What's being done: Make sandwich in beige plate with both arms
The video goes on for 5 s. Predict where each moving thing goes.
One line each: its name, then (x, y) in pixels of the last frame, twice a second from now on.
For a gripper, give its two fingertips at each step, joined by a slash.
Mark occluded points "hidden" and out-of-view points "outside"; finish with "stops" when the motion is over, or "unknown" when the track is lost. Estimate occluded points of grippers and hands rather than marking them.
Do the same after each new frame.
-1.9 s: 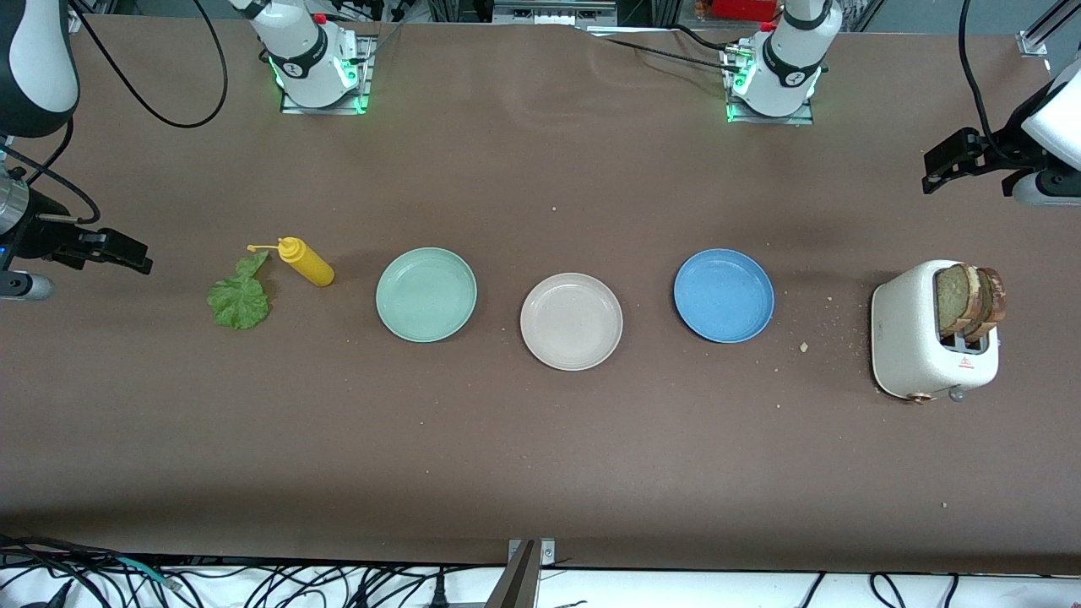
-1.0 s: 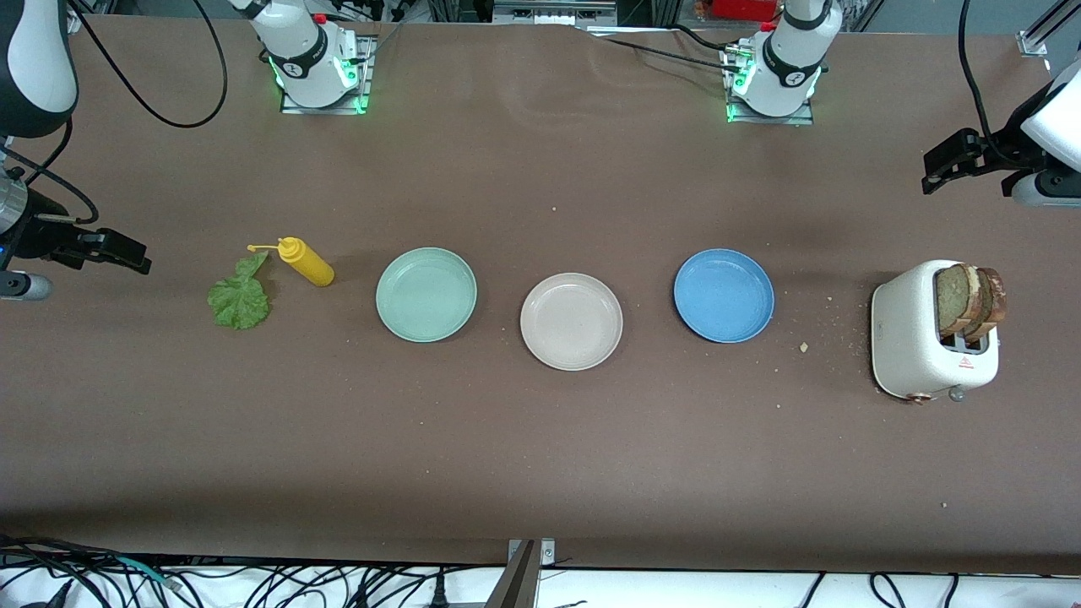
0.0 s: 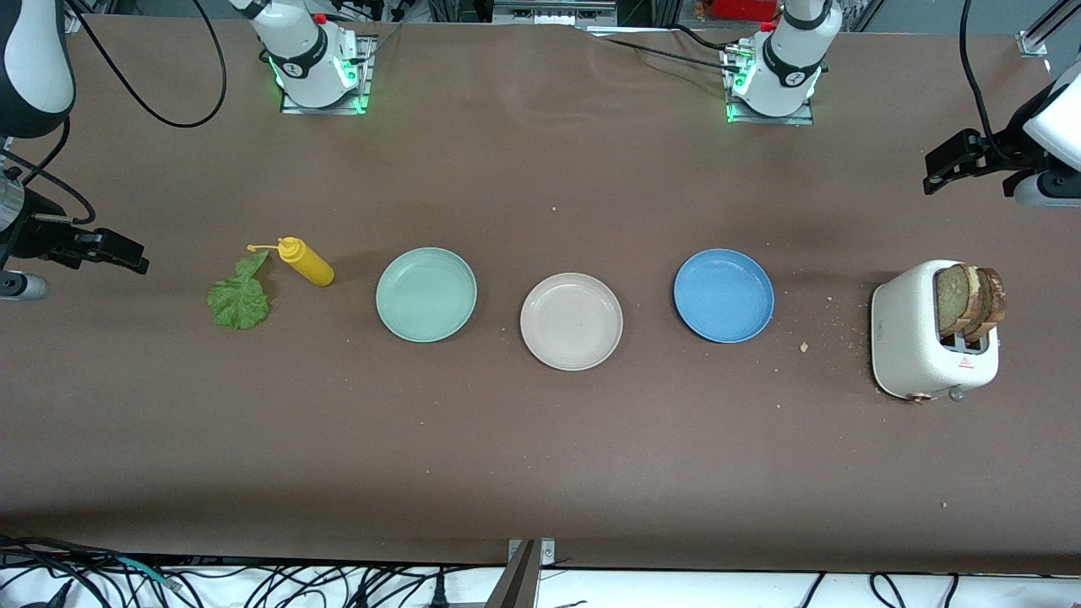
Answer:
light bread slice: (953, 301) (953, 301) (953, 301) (953, 301) (953, 301) (953, 301) (953, 301) (952, 301) (947, 298) (936, 286) (926, 274)
robot's left gripper: (928, 187)/(1002, 189) (924, 188)/(998, 191) (929, 202)/(1000, 207) (948, 240)/(1013, 248) (943, 265)/(1003, 274) (936, 276)/(993, 286) (930, 284)/(984, 293) (940, 289)/(965, 294) (955, 290)/(962, 292) (1010, 293)/(1016, 295) (968, 260)/(972, 262)

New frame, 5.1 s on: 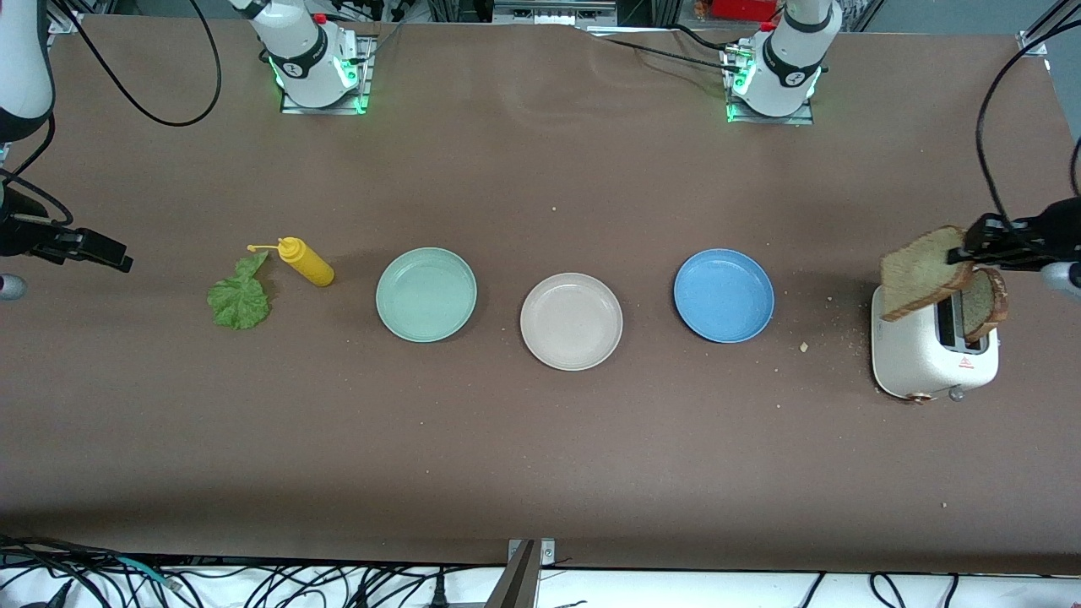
light bread slice: (924, 272) (766, 268) (669, 277) (588, 296) (576, 298) (563, 292) (564, 296) (566, 312) (574, 320) stops
robot's left gripper: (946, 257)/(951, 259) (783, 259)/(785, 261) (693, 281)/(695, 283) (605, 294)/(607, 295) (595, 296)/(597, 298) (579, 291)/(581, 293) (578, 294)/(582, 297) (573, 294)/(593, 305) (587, 308)/(611, 319) (631, 327)/(658, 340) (712, 335)/(747, 348)

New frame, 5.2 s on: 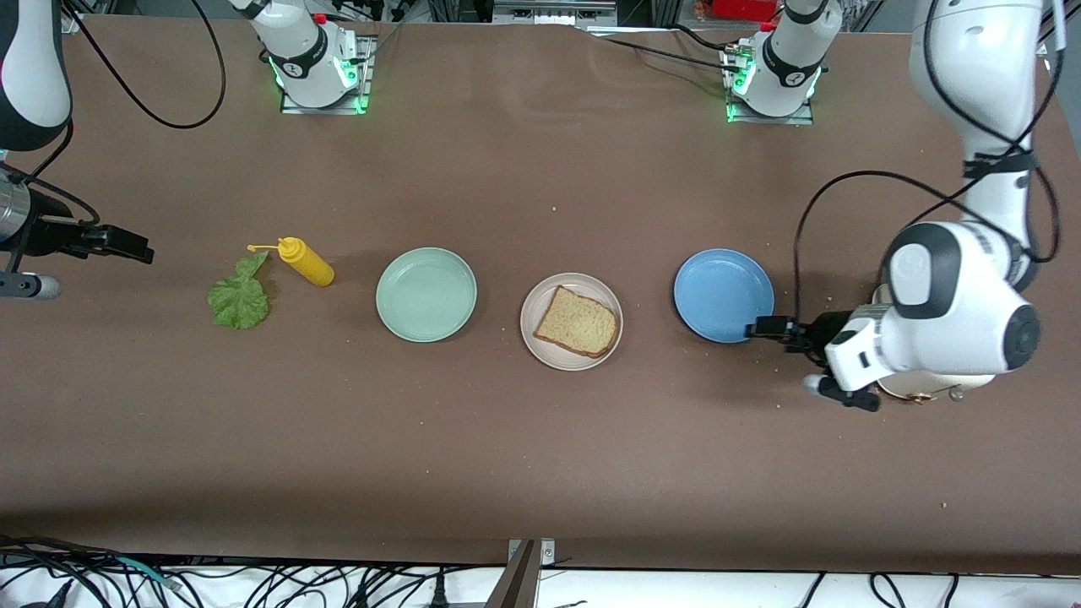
robot's left gripper: (750, 331)/(788, 345) (834, 309)/(884, 325) (859, 282)/(914, 300) (878, 264)/(939, 274) (888, 247)/(950, 258) (905, 237)/(970, 247) stops
robot's right gripper: (90, 253)/(148, 257) (102, 252)/(159, 255) (109, 252)/(165, 255) (114, 252)/(169, 253) (140, 259)/(190, 251) (176, 278)/(211, 245) (198, 268)/(218, 226) (215, 267)/(229, 222) (221, 263)/(232, 219) (241, 268)/(250, 224) (274, 273)/(279, 230)

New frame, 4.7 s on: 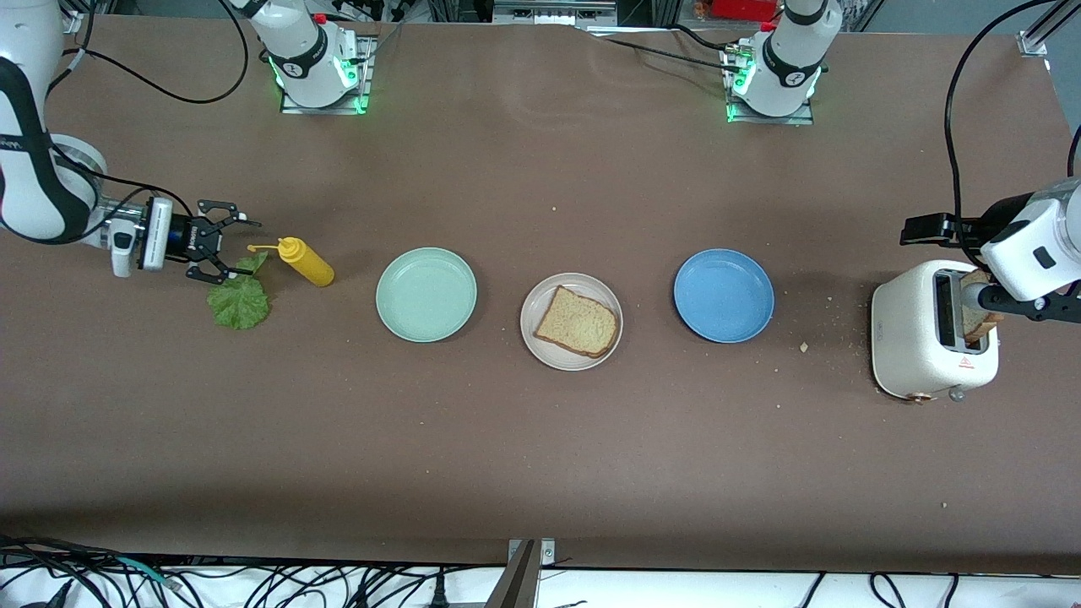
yellow mustard bottle: (306, 260) (306, 260) (306, 260) (307, 260) (306, 289) (324, 319) (381, 331) (449, 324) (484, 311) (473, 313) (463, 315)
robot's right gripper: (255, 270)/(263, 226) (281, 275)/(286, 231) (302, 280)/(307, 237) (319, 283)/(324, 249) (321, 298)/(324, 284) (335, 327)/(337, 322) (371, 336)/(373, 330) (427, 323)/(429, 318) (474, 315)/(476, 310) stops

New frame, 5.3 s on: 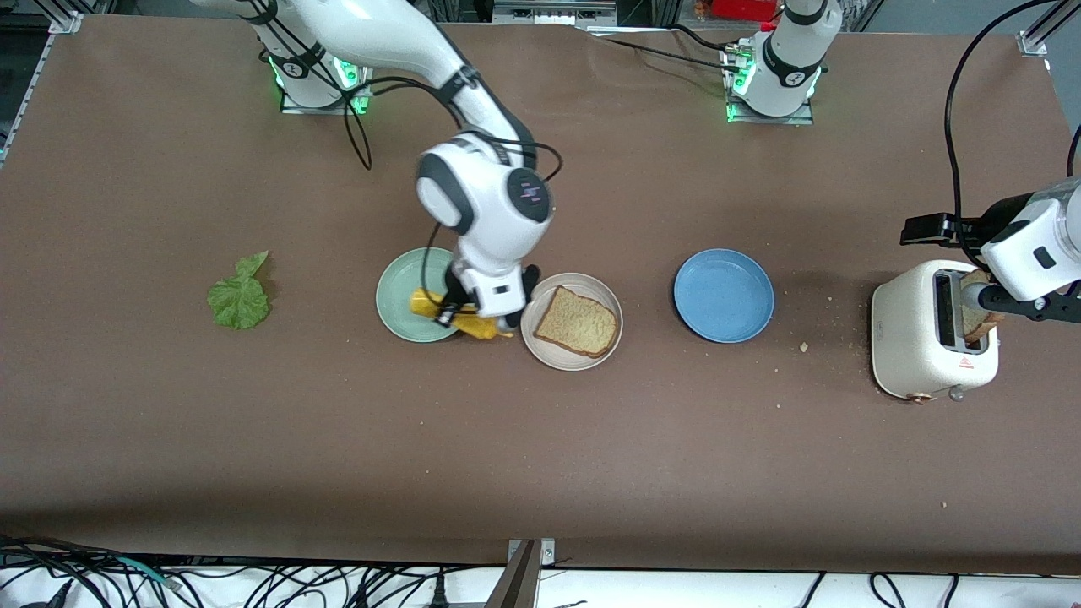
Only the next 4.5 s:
yellow mustard bottle: (456, 316) (337, 331) (282, 327) (268, 311) (285, 284) (298, 269) (304, 264) stops
robot's right gripper: (441, 318)/(444, 313) (315, 324)/(319, 318) (265, 322)/(267, 316) (283, 313)/(284, 307) (303, 285)/(304, 280) (316, 275)/(317, 269) (317, 268)/(318, 263) (321, 271)/(323, 260) (308, 287)/(316, 251) (269, 286)/(281, 245)

